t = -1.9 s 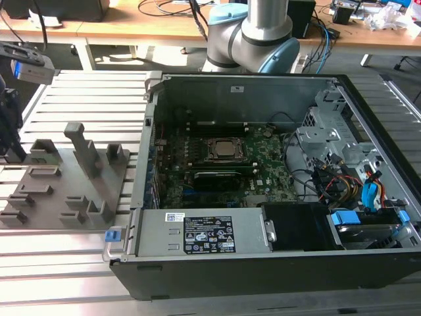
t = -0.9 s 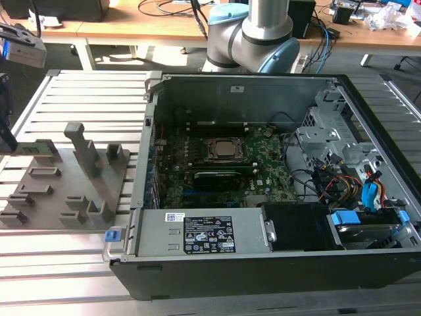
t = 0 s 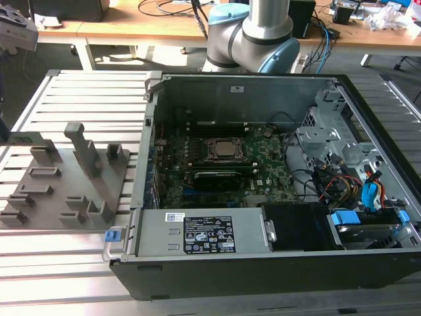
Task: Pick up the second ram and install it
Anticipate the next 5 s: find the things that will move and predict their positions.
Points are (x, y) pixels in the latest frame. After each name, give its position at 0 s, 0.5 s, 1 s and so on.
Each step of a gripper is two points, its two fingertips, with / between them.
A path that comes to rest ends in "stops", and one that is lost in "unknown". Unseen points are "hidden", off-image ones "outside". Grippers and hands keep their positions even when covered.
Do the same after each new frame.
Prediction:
green RAM stick: (4, 138) (3, 135) (2, 132) (2, 128) (2, 116) (1, 107) (2, 106) (4, 106) (13, 105) (29, 105) (50, 105)
gripper: outside outside outside outside outside outside outside outside outside (14, 112)/(12, 114) (32, 112)/(31, 114)

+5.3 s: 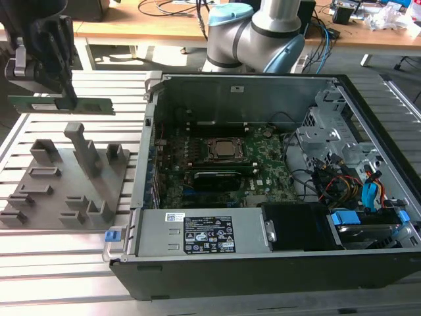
green RAM stick: (62, 105) (74, 105) (90, 105) (107, 105) (121, 105) (135, 105) (149, 105) (163, 105) (176, 105) (192, 105) (210, 104)
gripper: (51, 112)/(50, 114) (65, 112)/(64, 114) (82, 112)/(81, 114) (99, 112)/(98, 114) (113, 112)/(112, 114) (131, 112)/(130, 114) (143, 112)/(143, 114) (153, 112)/(153, 114) (166, 112)/(165, 114) (181, 112)/(181, 114) (199, 111)/(199, 112)

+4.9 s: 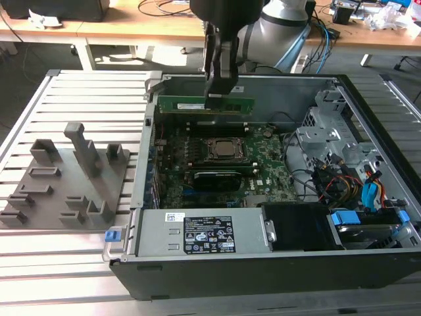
green RAM stick: (206, 105) (223, 103) (237, 104) (246, 105) (251, 108) (253, 111) (255, 114) (257, 117) stops
gripper: (197, 111)/(197, 113) (213, 109)/(214, 110) (228, 109)/(228, 111) (238, 111)/(239, 112) (245, 113)/(245, 115) (249, 114)/(250, 115) (254, 112)/(255, 114) (252, 120)/(253, 122) (251, 125)/(252, 126) stops

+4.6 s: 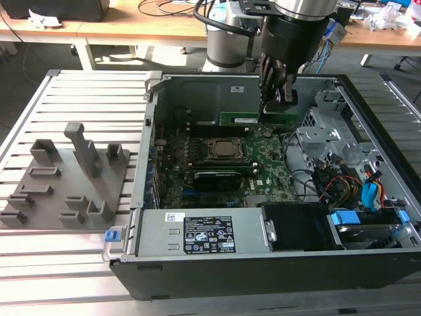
green RAM stick: (259, 120) (256, 120) (253, 121) (249, 123) (248, 124) (247, 126) (245, 130) (244, 135) (243, 140) (243, 143) (242, 146)
gripper: (251, 125)/(252, 126) (251, 125)/(251, 126) (245, 126)/(246, 127) (241, 127)/(241, 129) (240, 129)/(240, 131) (239, 131)/(240, 133) (238, 135)/(239, 137) (238, 140)/(238, 141) (237, 144)/(237, 145) (236, 149)/(236, 151) (235, 152)/(235, 154)

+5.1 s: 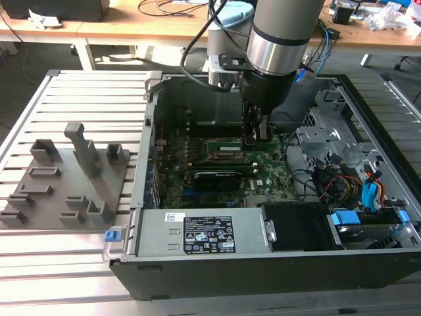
green RAM stick: (242, 147) (237, 149) (233, 150) (232, 150) (232, 149) (231, 149) (229, 152) (227, 156) (225, 159) stops
gripper: (235, 153)/(235, 154) (231, 155)/(231, 156) (226, 154)/(227, 155) (226, 150)/(226, 151) (225, 152)/(225, 153) (225, 153)/(225, 155) (223, 156)/(224, 157) (219, 159)/(219, 160) (218, 164)/(218, 165) stops

